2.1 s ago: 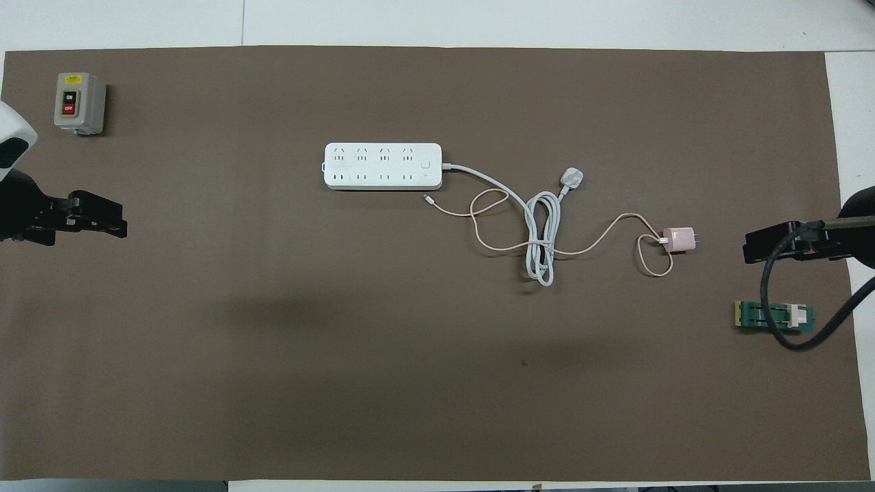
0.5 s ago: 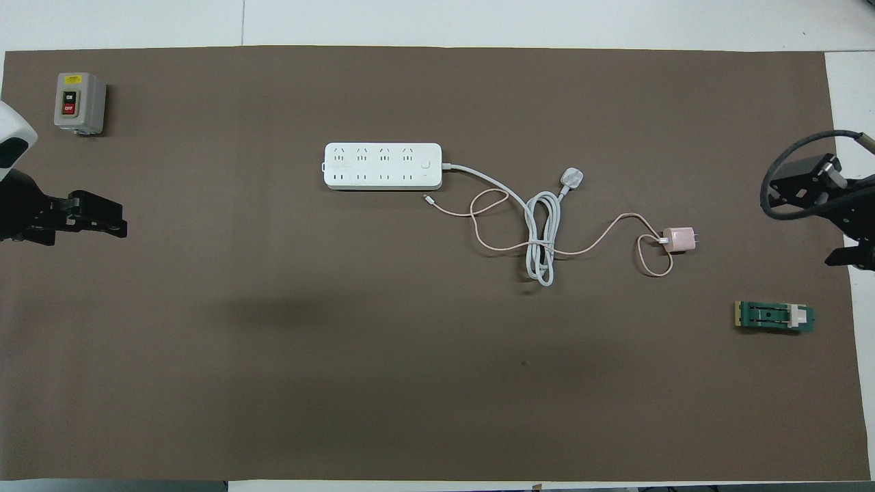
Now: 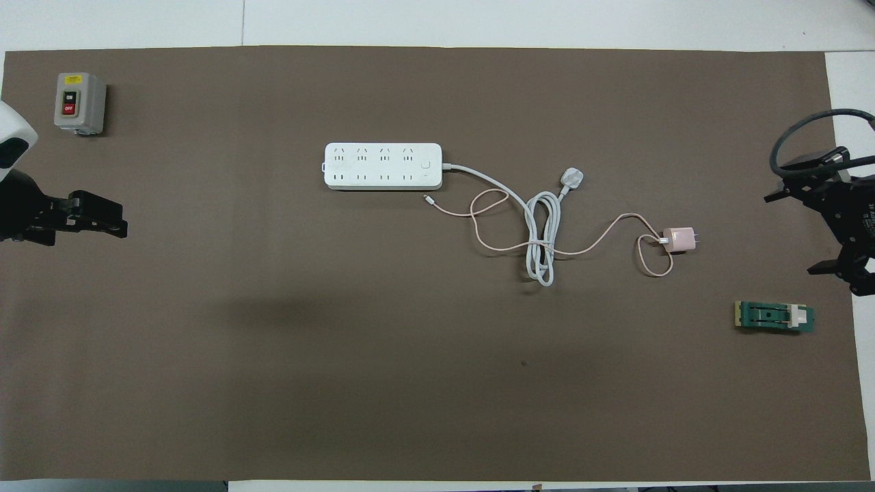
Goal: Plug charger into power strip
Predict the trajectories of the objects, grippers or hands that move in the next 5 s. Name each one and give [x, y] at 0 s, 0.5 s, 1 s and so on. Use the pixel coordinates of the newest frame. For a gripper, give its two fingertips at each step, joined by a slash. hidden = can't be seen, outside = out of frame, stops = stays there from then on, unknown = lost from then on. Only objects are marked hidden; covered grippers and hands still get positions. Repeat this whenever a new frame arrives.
robot's right gripper: [817, 264]/[775, 198] [796, 252]/[775, 182] [760, 239]/[744, 178] [736, 224]/[720, 170] [724, 230]/[708, 181] [706, 244]/[687, 196] [696, 252]/[677, 205] [692, 254]/[677, 209] [688, 258]/[674, 212] [686, 262]/[673, 217] [690, 265]/[679, 219]

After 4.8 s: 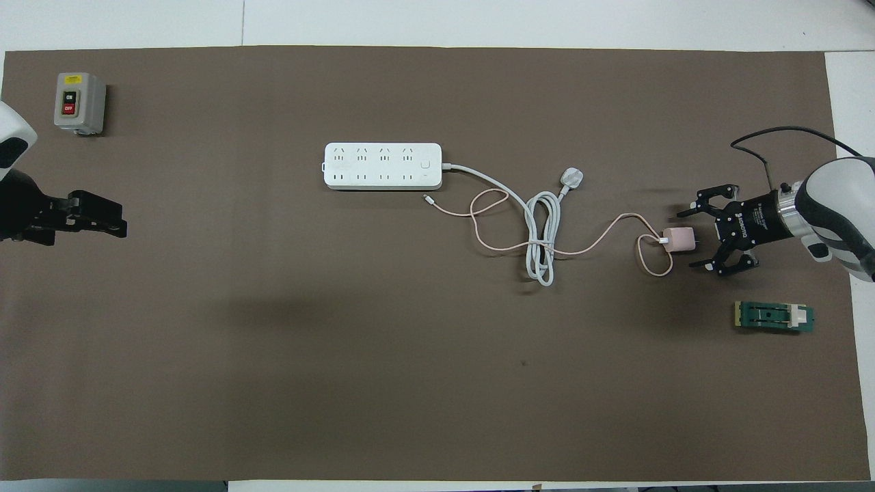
pink charger with cable: [680, 239] [680, 239] [680, 239] [680, 243] [682, 221] [672, 185] [597, 154] [483, 164] [413, 184] [405, 191] [405, 187]
robot's left gripper: [119, 230]/[51, 238] [119, 230]/[51, 238] [119, 230]/[51, 238] [119, 230]/[51, 238] [119, 230]/[51, 238] [119, 230]/[51, 238] [119, 230]/[51, 238] [118, 228]/[50, 237] [138, 233]/[109, 249] [171, 248]/[178, 261] [235, 219]/[255, 236]
robot's right gripper: [690, 263]/[678, 218] [689, 268]/[678, 223] [687, 267]/[677, 227] [682, 258]/[676, 235] [687, 234]/[682, 210] [677, 200]/[670, 173] [607, 166]/[603, 135] [492, 182]/[488, 149] [409, 207]/[407, 173] [416, 211]/[417, 178] [413, 207]/[415, 175]

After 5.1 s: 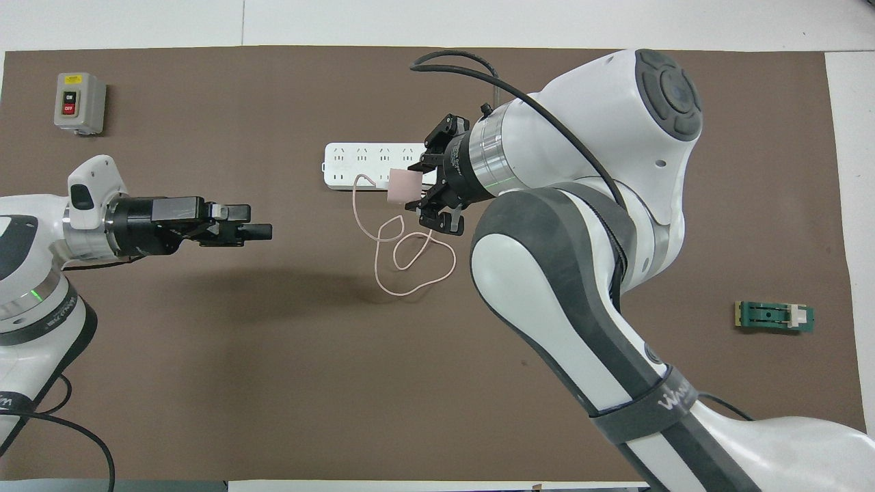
pink charger with cable: [405, 186] [375, 199] [375, 200] [371, 217] [372, 217] [373, 219] [373, 219] [375, 221] [363, 218] [332, 223] [321, 202]
robot's left gripper: [249, 213]/[269, 230] [308, 191]/[320, 212] [334, 190]/[342, 211] [344, 193]/[351, 212] [349, 198]/[355, 215] [362, 208]/[366, 224] [372, 214]/[374, 224] [375, 219]/[375, 225] [364, 215]/[364, 221] [330, 220]/[324, 223] [323, 206]/[311, 198]
robot's right gripper: [412, 205]/[414, 174] [381, 219]/[384, 187] [382, 221]/[385, 190] [380, 236]/[381, 204] [380, 237]/[382, 205] [381, 238]/[383, 207] [381, 238]/[383, 207] [382, 240]/[384, 209] [384, 252]/[388, 194] [388, 251]/[392, 188] [432, 238]/[427, 174]

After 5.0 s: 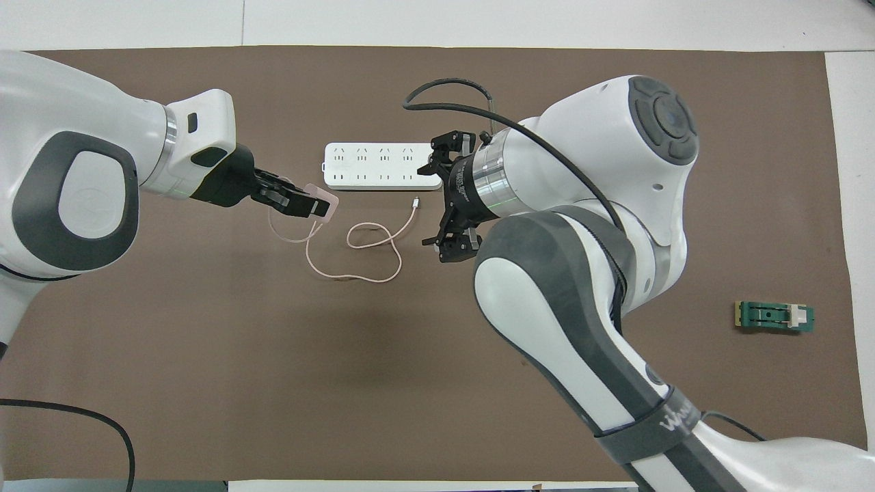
robot's left gripper: [323, 208]/[311, 200] [331, 208]/[324, 189] [327, 199]/[324, 181] [331, 168]/[329, 150] [328, 161]/[326, 143] [334, 169]/[331, 152] [328, 176]/[325, 160] [325, 178]/[320, 162] [335, 181]/[330, 165] [344, 185]/[339, 169] [328, 183]/[323, 167]
robot's right gripper: [427, 239]/[423, 175] [526, 220]/[503, 159] [640, 216]/[595, 166] [744, 208]/[680, 186] [795, 208]/[727, 200] [817, 203]/[742, 203] [812, 208]/[738, 207] [807, 204]/[735, 211] [801, 204]/[728, 212] stops

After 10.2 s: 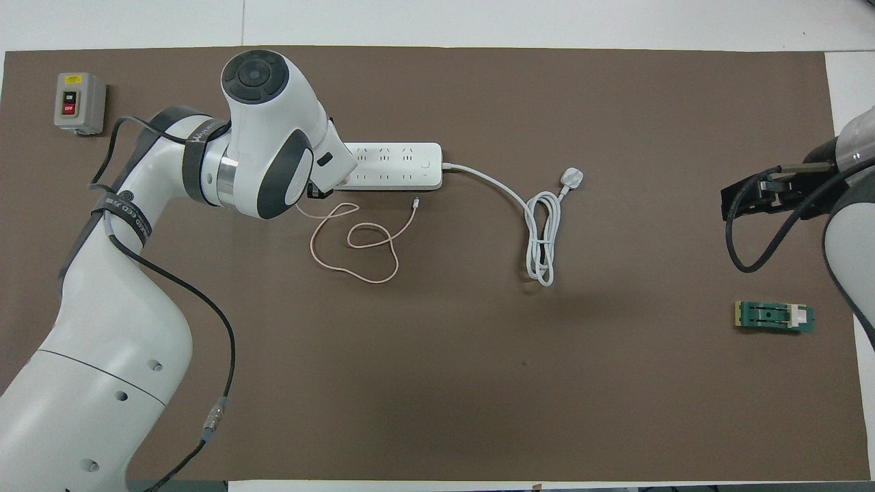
robot's left gripper: [332, 181]/[334, 165] [332, 181]/[334, 165] [332, 182]/[333, 161] [328, 191]/[329, 145] [340, 193]/[331, 148] [331, 194]/[313, 149] [264, 196]/[226, 159] [147, 195]/[97, 169] [101, 181]/[34, 185] [70, 202]/outside [26, 249]/outside

